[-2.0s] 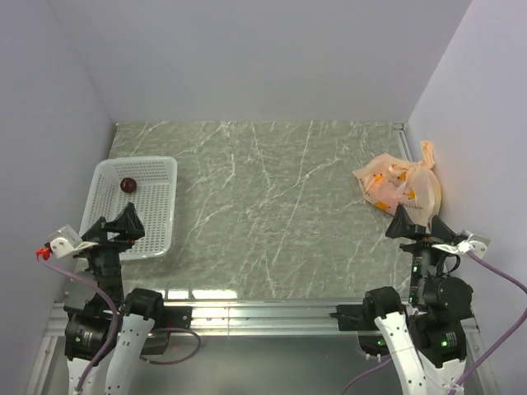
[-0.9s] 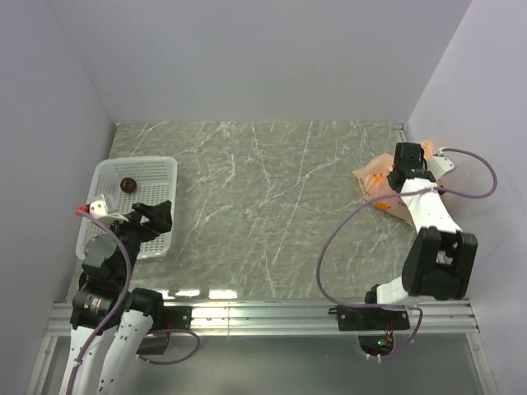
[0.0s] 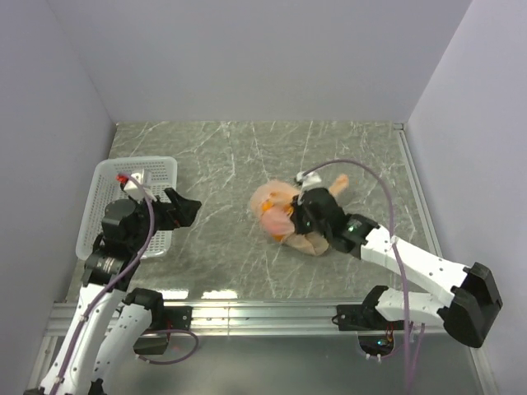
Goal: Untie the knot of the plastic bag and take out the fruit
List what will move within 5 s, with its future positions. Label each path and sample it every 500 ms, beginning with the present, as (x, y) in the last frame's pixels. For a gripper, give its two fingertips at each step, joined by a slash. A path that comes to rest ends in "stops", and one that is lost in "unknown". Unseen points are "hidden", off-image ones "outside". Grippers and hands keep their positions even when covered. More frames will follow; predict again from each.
orange plastic bag with banana print: (293, 215) (278, 231) (278, 232) (281, 233) (280, 229) (282, 236) (280, 232) (283, 211) (289, 216) (293, 219) (285, 207)
red apple: hidden (278, 256) (279, 256) (281, 257) (283, 250) (279, 254) (278, 251) (271, 237) (281, 235) (281, 235) (274, 229)
robot's left gripper: (175, 205)/(199, 202) (213, 215)/(234, 214) (258, 199)/(282, 204) (265, 218)/(265, 218) (224, 207)/(224, 207) (233, 215)/(233, 215) (223, 215)/(223, 215) (215, 186)/(222, 184) (240, 214)/(262, 207) (269, 205)/(291, 198) (268, 183)/(268, 183)
robot's right gripper: (292, 218)/(292, 218) (287, 241)/(307, 232) (293, 221)/(312, 218) (310, 224)/(310, 224) (341, 217)/(342, 217) (299, 203)/(319, 197) (315, 207)/(315, 207) (350, 186)/(350, 186) (320, 217)/(320, 217) (333, 208)/(333, 208) (348, 197)/(348, 197)

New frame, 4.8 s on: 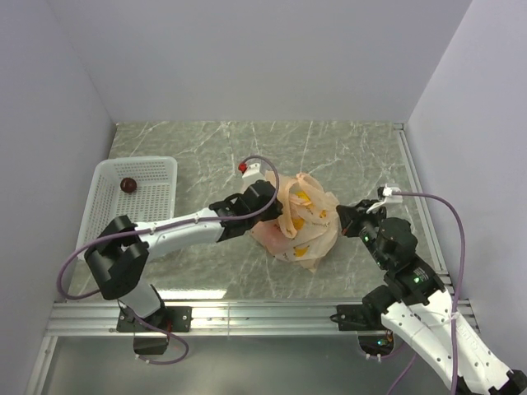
orange plastic bag with banana print: (296, 220) (264, 181) (239, 188) (241, 198) (240, 208) (239, 215) (242, 215) (252, 213) (252, 213) (248, 219) (249, 221)
red apple: (281, 235) (262, 216) hidden hidden hidden hidden hidden hidden hidden hidden (258, 227)
red pomegranate: hidden hidden (234, 188) (237, 194) (239, 199) (240, 202) hidden (243, 201) (245, 202) hidden (240, 211)
robot's left gripper: (281, 205)/(281, 205) (216, 139)/(216, 139) (223, 214)/(223, 214) (225, 226)/(225, 226) (219, 228)/(219, 228) (199, 205)/(217, 202) (258, 197)/(272, 202) (224, 262)/(238, 262) (224, 222)/(246, 222) (227, 209)/(251, 204) (223, 235)/(234, 230)
robot's right gripper: (337, 206)/(337, 206) (365, 165)/(365, 165) (312, 192)/(329, 186) (254, 194)/(276, 197) (260, 198)/(260, 198) (285, 227)/(285, 227) (284, 223)/(284, 223) (304, 210)/(304, 210) (298, 219)/(298, 219) (296, 222)/(296, 222) (298, 228)/(298, 228)

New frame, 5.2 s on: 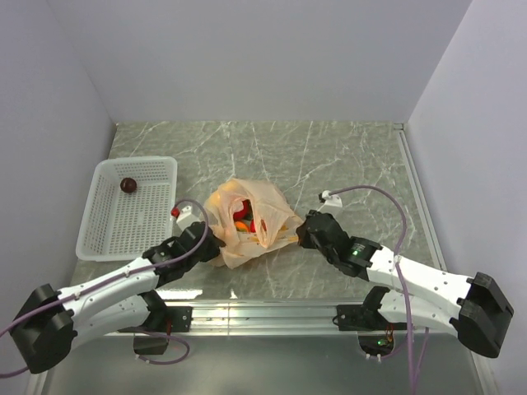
orange plastic bag with banana print: (250, 222) (247, 228) (245, 230) (245, 226) (249, 225) (246, 231) (248, 232) (252, 232) (255, 235) (254, 232) (249, 234)
red apple: (258, 227) (258, 229) (257, 230) (256, 230) (261, 233) (262, 235) (262, 235) hidden (272, 247) stops
red pomegranate: (240, 211) (238, 215) (237, 216) (239, 218) (242, 213) (247, 220) hidden hidden hidden (247, 225) hidden
bunch of tan longans with leaves: hidden hidden hidden hidden (269, 211) (267, 215) (268, 215) hidden (275, 220) (271, 225) (273, 227)
orange fruit: (240, 229) (237, 233) (236, 235) (236, 235) hidden hidden hidden hidden hidden (240, 244) hidden
robot's left gripper: (223, 243)/(223, 243) (219, 250)/(219, 250) (218, 253)/(218, 253) (218, 254)/(218, 254) (215, 254)/(221, 252) (230, 198)/(244, 201) (263, 222)/(272, 224) (274, 269)/(279, 272) (254, 244)/(270, 248) (213, 239)/(235, 235) (249, 247)/(271, 257)
robot's right gripper: (298, 229)/(298, 229) (300, 228)/(317, 229) (253, 213)/(272, 198) (268, 203)/(277, 193) (280, 189)/(280, 189) (270, 197)/(270, 197) (271, 196)/(271, 196) (280, 184)/(280, 184) (285, 199)/(285, 199) (290, 209)/(290, 209) (287, 224)/(287, 224)

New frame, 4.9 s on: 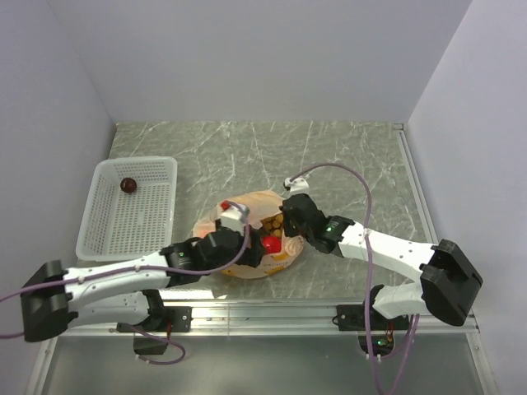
orange plastic bag with banana print: (249, 234) (249, 236) (250, 237) (251, 239) (252, 241) (253, 242) (253, 242) (253, 242) (253, 242) (254, 242) (257, 241)
red apple: (270, 246) (268, 248) (268, 251) (268, 254) hidden (261, 241) (174, 191) (141, 198) hidden (146, 184) (144, 185)
bunch of tan longans with leaves: (273, 226) (275, 230) (276, 232) (277, 233) (279, 235) stops
robot's left gripper: (242, 242)/(265, 249) (254, 277)/(274, 293) (259, 239)/(283, 246) (253, 243)/(278, 245) (260, 252)/(281, 254) (260, 232)/(282, 232) (165, 173)/(185, 160) (114, 211)/(133, 189) (159, 192)/(184, 179) (261, 241)/(283, 245) (244, 228)/(267, 229)
robot's right gripper: (285, 221)/(285, 221) (292, 225)/(292, 225) (293, 227)/(293, 227) (295, 230)/(295, 230) (297, 233)/(297, 233) (299, 232)/(299, 232) (303, 231)/(303, 231) stops

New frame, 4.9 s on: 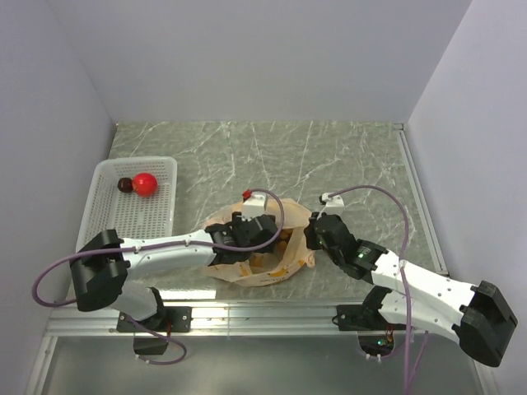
red apple: (144, 184) (147, 188) (153, 190) (157, 191) (158, 191) (160, 191) (158, 191) (153, 191) (157, 191) stops
red pomegranate: hidden hidden hidden (256, 240) (240, 194) (166, 167) hidden (119, 199) stops
robot's left gripper: (249, 235)/(270, 237) (243, 218)/(269, 218) (248, 217)/(268, 217) (244, 224)/(265, 226) (239, 196)/(259, 198) (145, 172)/(164, 158) (116, 199)/(137, 177) (174, 189)/(200, 178) (262, 223)/(284, 226) (270, 232)/(295, 234) (281, 233)/(289, 234)

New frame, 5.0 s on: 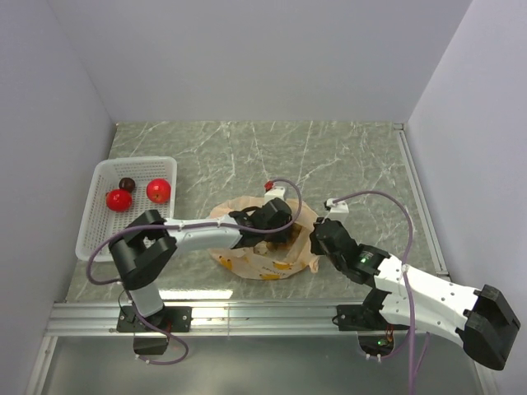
bunch of tan longans with leaves: (278, 237) (284, 230) (267, 182) (167, 146) (135, 192) (142, 214) stops
robot's left gripper: (280, 233)/(288, 234) (271, 242)/(279, 245) (258, 196)/(266, 198) (164, 156)/(172, 151) (123, 203)/(142, 188) (169, 193)/(197, 184) (269, 218)/(292, 227) (228, 251)/(253, 252) (221, 255)/(249, 250) (244, 241)/(268, 238) (236, 233)/(263, 232)
robot's right gripper: (311, 235)/(311, 235) (318, 216)/(318, 216) (308, 230)/(308, 230) (307, 231)/(307, 231) (309, 229)/(309, 229) (309, 229)/(309, 229) (309, 228)/(309, 228) (311, 232)/(311, 232) stops

